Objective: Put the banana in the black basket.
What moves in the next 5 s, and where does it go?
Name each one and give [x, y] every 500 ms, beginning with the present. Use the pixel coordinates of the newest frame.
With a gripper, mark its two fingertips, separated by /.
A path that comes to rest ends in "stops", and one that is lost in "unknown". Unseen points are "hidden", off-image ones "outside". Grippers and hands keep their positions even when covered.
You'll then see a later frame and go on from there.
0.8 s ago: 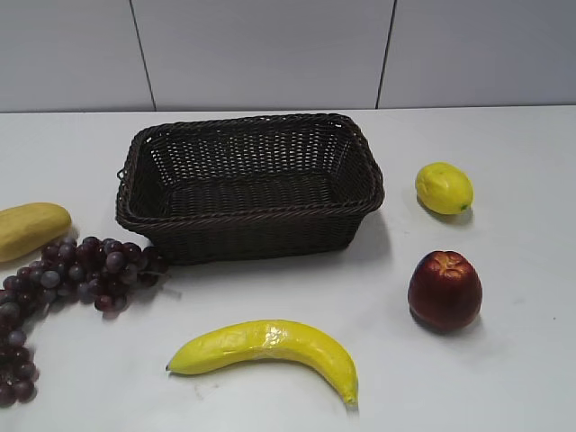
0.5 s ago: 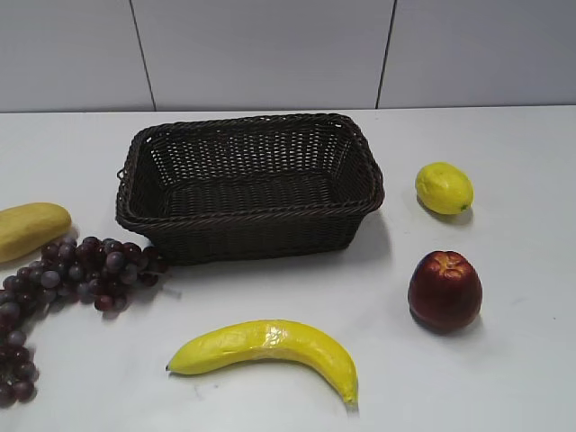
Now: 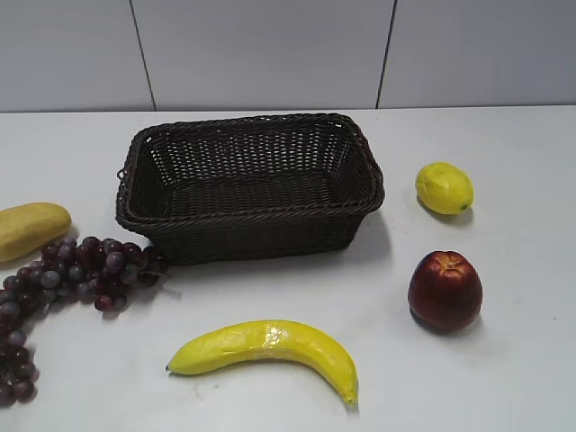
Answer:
yellow banana: [269, 349] [269, 349] [269, 349] [269, 349] [269, 349] [269, 349] [269, 349] [269, 349] [262, 323] [248, 215] [243, 139]
robot's right gripper: outside outside/[533, 120] [548, 264]/outside [353, 280]/[373, 221] [289, 370]/[290, 305] [270, 355]/[270, 321] [279, 359]/[283, 305] [284, 365]/[288, 314] [290, 361]/[292, 331] [260, 218]/[264, 186] [270, 136]/[274, 110]

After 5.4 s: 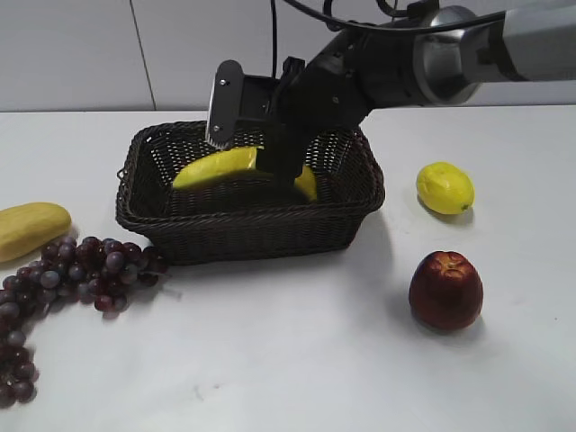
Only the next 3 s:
yellow banana: [247, 167] [236, 184] stops
robot's right gripper: [261, 163]/[268, 121] [262, 115]/[283, 70] [447, 84]/[497, 66] outside outside outside outside

